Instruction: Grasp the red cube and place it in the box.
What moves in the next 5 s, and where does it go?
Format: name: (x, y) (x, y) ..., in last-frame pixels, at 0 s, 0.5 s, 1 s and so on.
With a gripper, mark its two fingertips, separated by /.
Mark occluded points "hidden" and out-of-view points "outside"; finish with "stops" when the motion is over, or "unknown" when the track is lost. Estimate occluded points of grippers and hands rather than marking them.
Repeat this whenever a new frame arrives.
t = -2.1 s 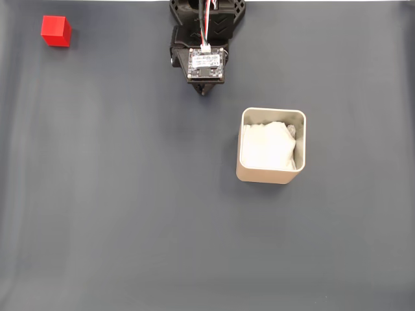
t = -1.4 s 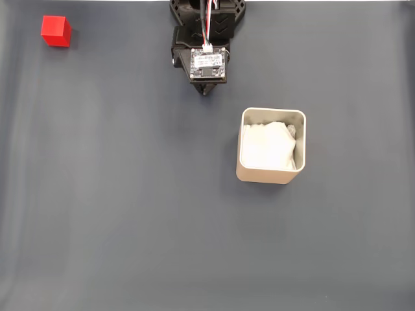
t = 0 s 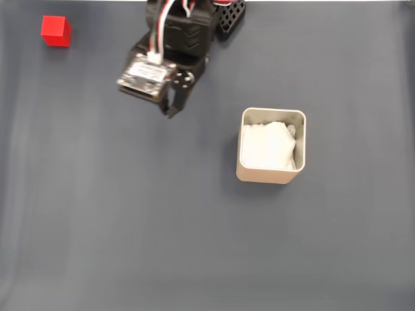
black robot gripper: (165, 114)/(169, 117) (106, 88)/(109, 93) (47, 63)/(48, 68) (42, 41)/(43, 48) (51, 20)/(52, 29) (56, 15)/(58, 36) (60, 14)/(63, 49) (58, 16)/(59, 56) (55, 18)/(53, 62) (50, 18)/(46, 65) (46, 15)/(39, 59)

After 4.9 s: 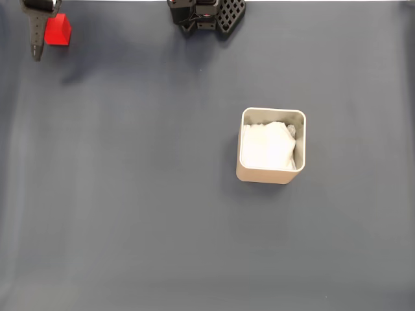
red cube: (56, 29) (56, 35) (55, 34) (55, 35) (55, 35) (55, 35) (55, 35) (55, 35) (54, 34) (57, 39) (61, 61)
black robot gripper: (45, 16)/(37, 61) (50, 14)/(47, 54) (58, 16)/(58, 56) (58, 21)/(57, 62) (57, 25)/(56, 67) (56, 28)/(53, 71) (54, 29)/(51, 73) (53, 29)/(50, 70) (53, 29)/(54, 49) (56, 33)/(58, 54) (60, 54)/(67, 77)

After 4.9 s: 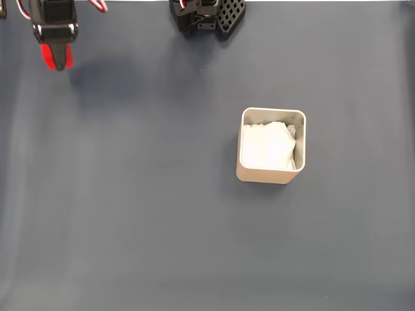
red cube: (56, 53) (79, 91) (122, 120) (177, 131) (226, 131) (261, 126) (270, 126) (273, 127) (276, 129) (272, 139) (269, 147)
black robot gripper: (57, 47)/(60, 70) (72, 83)/(93, 106) (110, 113)/(142, 132) (162, 133)/(196, 138) (210, 137)/(244, 130) (245, 135)/(278, 122) (254, 135)/(287, 121) (257, 136)/(291, 122) (261, 138)/(294, 123) (263, 141)/(317, 114) (264, 145)/(334, 107)

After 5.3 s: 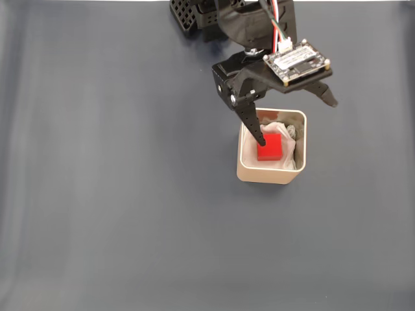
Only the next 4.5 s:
black robot gripper: (263, 146)/(336, 106) (236, 147)/(275, 128) (209, 149)/(215, 149) (202, 138)/(207, 138) (195, 127)/(200, 128) (194, 117)/(198, 118) (202, 106)/(205, 107) (206, 98)/(209, 99) (207, 96)/(210, 96) (207, 95)/(210, 96)

